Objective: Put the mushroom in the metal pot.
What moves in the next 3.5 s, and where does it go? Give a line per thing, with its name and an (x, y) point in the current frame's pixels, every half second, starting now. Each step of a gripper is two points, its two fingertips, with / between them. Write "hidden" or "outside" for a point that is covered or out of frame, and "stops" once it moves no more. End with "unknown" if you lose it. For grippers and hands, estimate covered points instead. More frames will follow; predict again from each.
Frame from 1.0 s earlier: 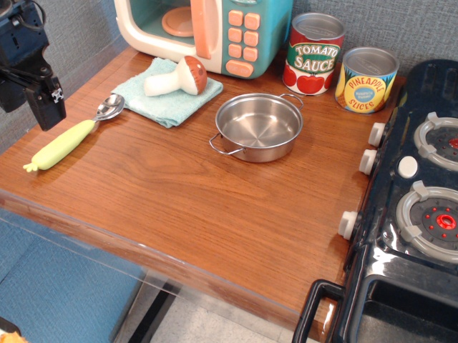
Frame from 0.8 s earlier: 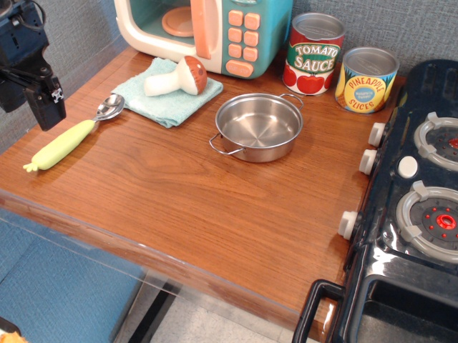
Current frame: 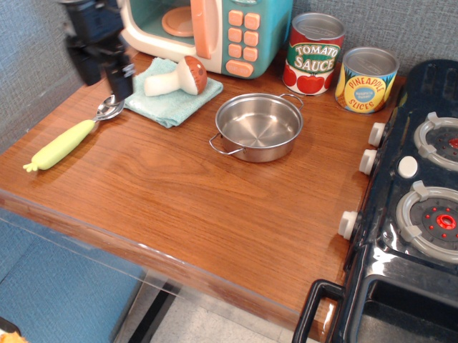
toy mushroom: (178, 78) (178, 78) (178, 78) (182, 76) (188, 73) (223, 82) (241, 90) (250, 128)
light blue cloth: (167, 93) (167, 93) (167, 93) (169, 96) (172, 102) stops
black robot gripper: (91, 82)/(123, 96) (124, 78)/(153, 97) (146, 77)/(172, 99) (153, 81)/(171, 96) (159, 81)/(173, 92) (191, 91)/(208, 102) (208, 99)/(225, 110) (205, 99)/(232, 116)

